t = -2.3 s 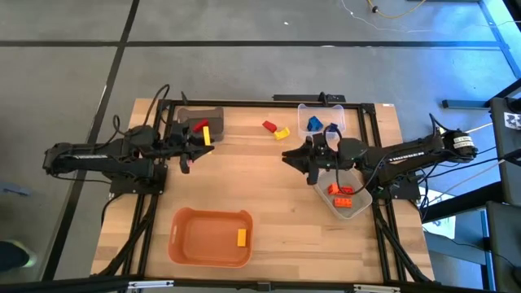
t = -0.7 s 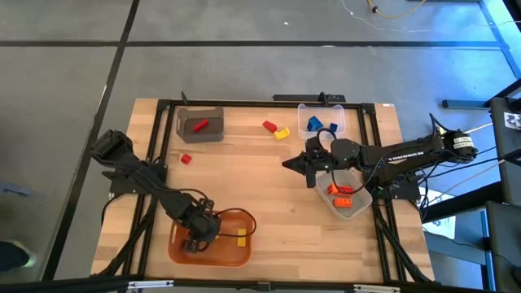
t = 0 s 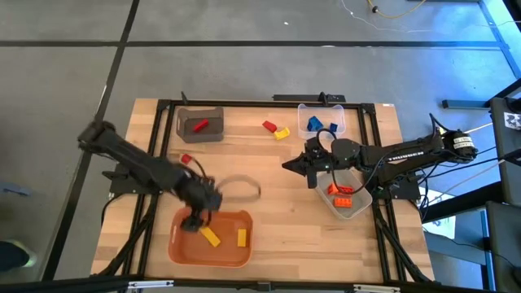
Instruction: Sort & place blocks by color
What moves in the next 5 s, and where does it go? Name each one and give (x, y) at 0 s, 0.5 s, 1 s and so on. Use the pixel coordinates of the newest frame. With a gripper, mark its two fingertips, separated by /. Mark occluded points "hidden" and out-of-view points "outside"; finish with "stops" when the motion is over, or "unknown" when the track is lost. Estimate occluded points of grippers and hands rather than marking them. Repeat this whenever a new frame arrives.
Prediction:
yellow arch block: (282, 133) (282, 133) (282, 133) hidden hidden hidden hidden hidden (260, 161) (250, 160) (244, 157)
robot's left gripper: (210, 205)/(205, 224) (227, 143)/(227, 159) (227, 141)/(226, 155) (226, 138)/(225, 151) (225, 133)/(225, 145) (224, 130)/(224, 141) (223, 129)/(223, 140) (223, 132)/(223, 146) (235, 150)/(235, 168) (247, 150)/(250, 169) (247, 151)/(249, 161)
robot's right gripper: (282, 166)/(282, 166) (280, 160)/(280, 160) (278, 156)/(278, 156) (270, 137)/(273, 135) (271, 138)/(281, 134) (272, 137)/(281, 134) (275, 143)/(276, 142) (270, 174)/(270, 173) (262, 161)/(262, 160) (246, 159)/(246, 159) (246, 156)/(246, 156)

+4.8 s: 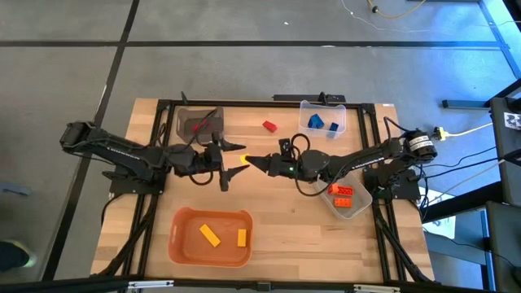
yellow arch block: (244, 160) (243, 154) (222, 150) (215, 155) (211, 192) hidden hidden hidden hidden (217, 228) (217, 228)
robot's left gripper: (246, 147)/(250, 165) (247, 152)/(249, 160) (222, 146)/(223, 152) (217, 155)/(217, 161) (217, 191)/(215, 198) (213, 223)/(209, 230) (219, 227)/(215, 233) (220, 223)/(213, 236) (224, 185)/(219, 200) (221, 143)/(222, 157) (218, 142)/(220, 155)
robot's right gripper: (246, 158)/(246, 158) (246, 154)/(246, 155) (263, 151)/(265, 150) (296, 153)/(299, 150) (298, 150)/(301, 147) (299, 149)/(302, 145) (301, 152)/(304, 148) stops

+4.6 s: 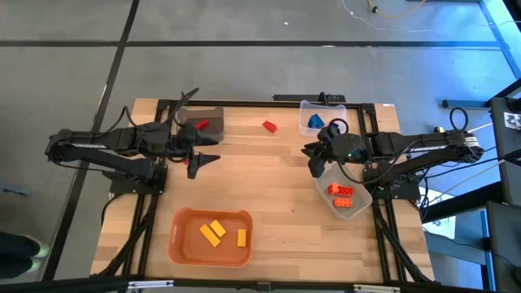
small red block: (186, 159) (186, 159) (186, 159) hidden hidden hidden hidden hidden hidden (237, 144) (246, 149)
robot's left gripper: (219, 144)/(221, 157) (218, 142)/(220, 155) (218, 142)/(220, 155) (218, 142)/(220, 155) (208, 141)/(212, 152) (180, 158)/(190, 164) (182, 156)/(193, 161) (183, 157)/(193, 162) (189, 160)/(194, 162) (235, 147)/(236, 150) (249, 146)/(248, 147)
robot's right gripper: (302, 151)/(304, 147) (301, 156)/(304, 152) (300, 150)/(300, 150) (297, 158)/(306, 147) (296, 162)/(304, 148) (296, 161)/(304, 148) (296, 160)/(304, 146) (296, 160)/(304, 146) (296, 160)/(304, 146) (290, 156)/(297, 143) (275, 161)/(278, 141)

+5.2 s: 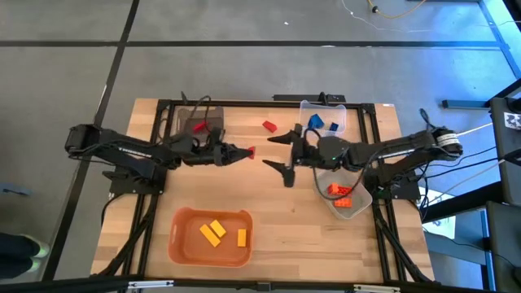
small red block: (251, 152) (252, 153) (252, 156) (252, 157) (254, 157) (255, 158) (267, 154) (300, 156) hidden hidden hidden
robot's left gripper: (254, 152)/(253, 152) (255, 153)/(254, 153) (255, 156)/(255, 156) (255, 158)/(255, 158) (258, 159)/(257, 158) (258, 158)/(257, 158) (256, 150)/(254, 150) (235, 132)/(237, 140) (222, 140)/(227, 153) stops
robot's right gripper: (264, 160)/(268, 140) (249, 168)/(253, 146) (248, 169)/(252, 147) (248, 168)/(252, 147) (248, 168)/(252, 147) (249, 163)/(251, 153) (253, 163)/(255, 152) (293, 156)/(296, 147) (325, 180)/(331, 175) (328, 181)/(336, 178) (328, 182)/(339, 177)

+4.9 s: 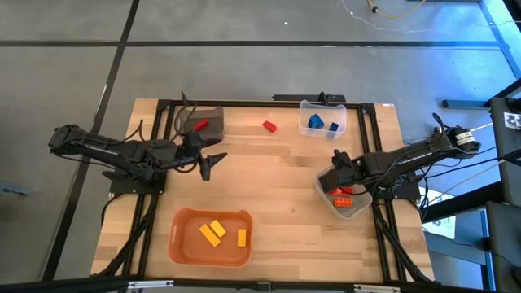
small red block: hidden hidden hidden hidden hidden hidden hidden (311, 163) (280, 165) (269, 167) (265, 173)
robot's left gripper: (222, 141)/(227, 153) (221, 140)/(227, 152) (221, 139)/(227, 152) (222, 139)/(227, 152) (222, 139)/(227, 151) (222, 139)/(227, 151) (222, 139)/(227, 151) (224, 143)/(228, 156) (235, 145)/(238, 162) (257, 152)/(256, 171) (268, 159)/(267, 178)
robot's right gripper: (328, 181)/(338, 177) (325, 185)/(336, 180) (321, 184)/(333, 182) (320, 183)/(333, 182) (323, 182)/(331, 182) (325, 183)/(332, 183) (327, 179)/(333, 178) (310, 167)/(315, 164) (279, 170)/(282, 167) (268, 171)/(269, 169) (262, 177)/(263, 175)

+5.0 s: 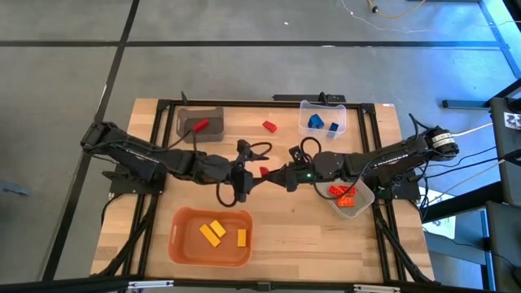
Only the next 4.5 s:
small red block: (265, 173) (264, 168) (264, 165) (264, 163) (251, 157) (233, 164) (212, 193) (204, 181) (206, 142) (207, 144)
robot's left gripper: (268, 159)/(267, 178) (270, 156)/(272, 176) (270, 156)/(272, 170) (270, 156)/(272, 167) (268, 158)/(270, 169) (239, 151)/(240, 161) (215, 208)/(214, 216) (209, 180)/(210, 189) (210, 142)/(212, 150) (210, 144)/(212, 152)
robot's right gripper: (262, 177)/(263, 175) (262, 172)/(262, 170) (262, 170)/(262, 168) (262, 167)/(262, 165) (266, 156)/(267, 151) (282, 145)/(284, 138) (282, 150)/(286, 143) (283, 148)/(287, 141) stops

